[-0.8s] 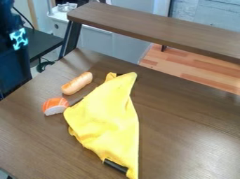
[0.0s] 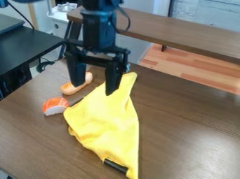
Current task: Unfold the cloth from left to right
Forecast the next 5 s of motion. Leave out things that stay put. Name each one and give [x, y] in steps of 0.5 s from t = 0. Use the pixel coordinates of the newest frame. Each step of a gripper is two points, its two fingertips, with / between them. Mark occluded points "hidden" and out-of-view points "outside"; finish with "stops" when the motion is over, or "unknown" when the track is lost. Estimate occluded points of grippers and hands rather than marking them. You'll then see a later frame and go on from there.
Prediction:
black robot gripper: [78, 86]/[110, 95] [78, 84]/[103, 92] [77, 83]/[97, 89] [69, 82]/[87, 88] [58, 85]/[76, 93] [64, 92]/[82, 102] [67, 98]/[83, 108] [75, 102]/[81, 105] [77, 96]/[82, 98] [85, 91]/[88, 92] [119, 100]/[122, 101]

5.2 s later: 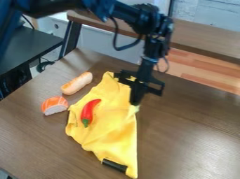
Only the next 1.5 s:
yellow cloth: [106, 122] [116, 119] [125, 122] [135, 126]
black robot gripper: [133, 104]/[136, 106] [158, 103]/[163, 104] [174, 100]/[179, 101] [190, 97]/[195, 97]

